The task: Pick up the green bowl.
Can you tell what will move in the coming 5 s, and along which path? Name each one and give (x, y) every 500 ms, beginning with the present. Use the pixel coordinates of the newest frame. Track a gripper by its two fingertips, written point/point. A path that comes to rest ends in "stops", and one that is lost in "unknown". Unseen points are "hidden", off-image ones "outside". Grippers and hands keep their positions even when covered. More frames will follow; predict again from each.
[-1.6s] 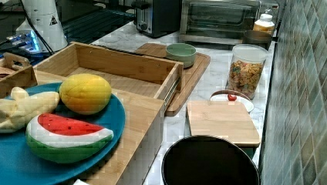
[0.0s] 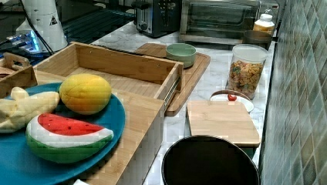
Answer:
green bowl: (181, 55) (181, 55) (181, 55) (181, 55) (180, 55) (180, 55) (180, 55) (182, 54) (178, 47) (176, 35) (185, 10)
black robot gripper: (163, 7)/(187, 5) (160, 19)/(184, 17) (158, 31)/(183, 30) (159, 41)/(183, 42) (159, 47)/(180, 46) (159, 52)/(177, 50) (159, 58)/(174, 54) (166, 57)/(171, 51) (161, 51)/(167, 43) (157, 43)/(163, 35) outside

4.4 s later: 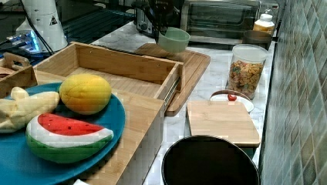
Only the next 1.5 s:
green bowl: (174, 40) (183, 15) (189, 0) hidden

